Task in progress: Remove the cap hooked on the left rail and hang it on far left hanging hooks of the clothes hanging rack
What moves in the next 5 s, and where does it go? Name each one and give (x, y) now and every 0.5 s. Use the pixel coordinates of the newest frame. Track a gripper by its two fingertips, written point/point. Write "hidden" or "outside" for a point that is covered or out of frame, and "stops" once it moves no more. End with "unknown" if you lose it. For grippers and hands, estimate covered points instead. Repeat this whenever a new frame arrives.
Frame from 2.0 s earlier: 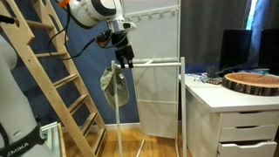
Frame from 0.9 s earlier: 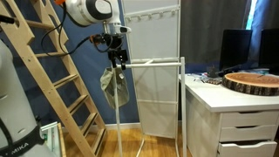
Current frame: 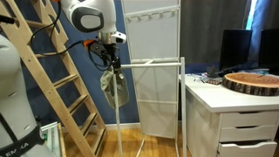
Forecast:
olive green cap: (115, 87) (115, 87) (115, 87) (115, 87) (116, 88) (116, 88) (116, 86) (117, 78) (117, 69) (117, 60) (118, 54)
gripper: (115, 73)/(106, 67) (115, 74)/(106, 68) (115, 77)/(107, 70) (114, 78)/(108, 71) (112, 77)/(110, 74) (112, 77)/(111, 76) (112, 72)/(111, 71) (114, 63)/(113, 62) (110, 51)/(109, 51) (110, 43)/(108, 42) (115, 38)/(114, 38)

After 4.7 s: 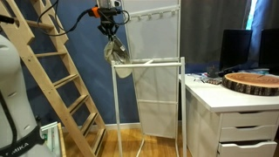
olive green cap: (117, 56) (118, 53) (118, 52) (122, 43) (126, 35) (129, 34) (130, 37) stops
gripper: (112, 41)/(111, 41) (116, 37)/(115, 37) (116, 38)/(115, 38) (121, 26)/(120, 27) (126, 18)/(125, 19) (131, 18)/(130, 18) (134, 23)/(132, 23) (134, 24)/(133, 25) (137, 21)/(132, 24) (137, 19)/(127, 24) (137, 18)/(128, 23)

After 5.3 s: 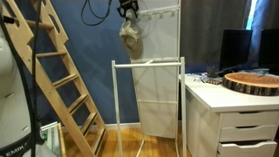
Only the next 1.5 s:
gripper: (137, 18)/(128, 22) (136, 16)/(128, 20) (135, 8)/(125, 14) outside/(108, 3)

